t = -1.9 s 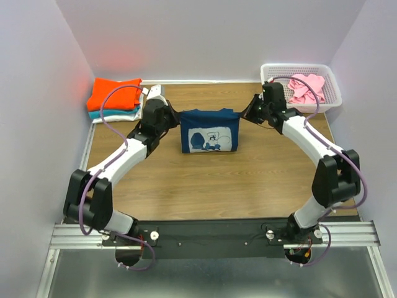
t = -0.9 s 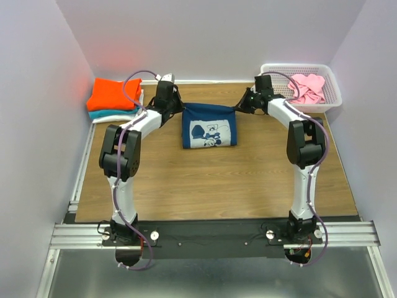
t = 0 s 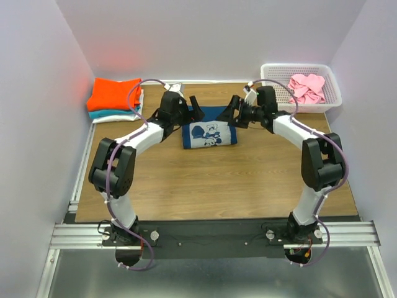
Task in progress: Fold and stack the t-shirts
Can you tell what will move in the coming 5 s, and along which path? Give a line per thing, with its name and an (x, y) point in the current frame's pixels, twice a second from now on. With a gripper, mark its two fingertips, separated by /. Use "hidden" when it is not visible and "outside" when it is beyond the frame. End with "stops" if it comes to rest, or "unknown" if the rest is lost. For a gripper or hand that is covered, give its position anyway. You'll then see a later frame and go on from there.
blue t-shirt with cartoon print: (210, 127) (210, 127) (210, 127) (210, 127) (210, 127) (210, 127) (208, 126) (204, 125) (178, 118) (154, 104) (138, 89)
robot's left gripper: (187, 117)/(203, 114) (191, 135)/(206, 132) (187, 132)/(203, 129) (175, 110)/(193, 107) (178, 124)/(195, 122) (179, 124)/(191, 123) (185, 123)/(188, 122) (184, 120)/(184, 120) (162, 108)/(162, 108) (138, 90)/(138, 90) (131, 71)/(131, 71)
robot's right gripper: (217, 120)/(227, 125) (218, 136)/(228, 143) (222, 129)/(234, 135) (255, 121)/(272, 129) (260, 127)/(278, 136) (258, 131)/(276, 139) (258, 133)/(276, 140) (261, 133)/(279, 140) (264, 133)/(283, 141) (265, 137)/(284, 145) (264, 141)/(283, 148)

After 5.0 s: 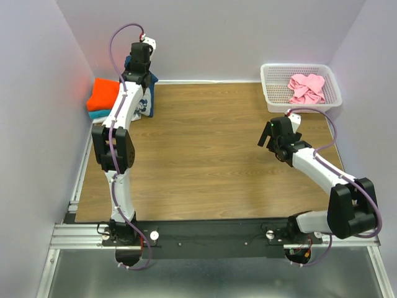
blue t-shirt with cartoon print: (138, 89) (134, 85) (130, 82) (124, 82) (118, 86) (115, 91) (114, 94) stops
robot's left gripper: (131, 71)/(131, 71) (129, 68)/(129, 68) (121, 62)/(121, 62) (113, 59)/(113, 59) (105, 68)/(105, 68) (98, 70)/(98, 70) (85, 68)/(104, 73) (98, 60)/(119, 58) (129, 98)/(145, 94) (132, 100)/(148, 96) (144, 106)/(164, 105)
robot's right gripper: (264, 141)/(283, 148) (264, 141)/(283, 148) (264, 141)/(283, 148) (264, 141)/(282, 148) (263, 143)/(282, 150) (263, 142)/(282, 149) (263, 139)/(283, 146) (265, 132)/(284, 140) (264, 133)/(283, 140) (264, 134)/(283, 141) (266, 143)/(285, 151)

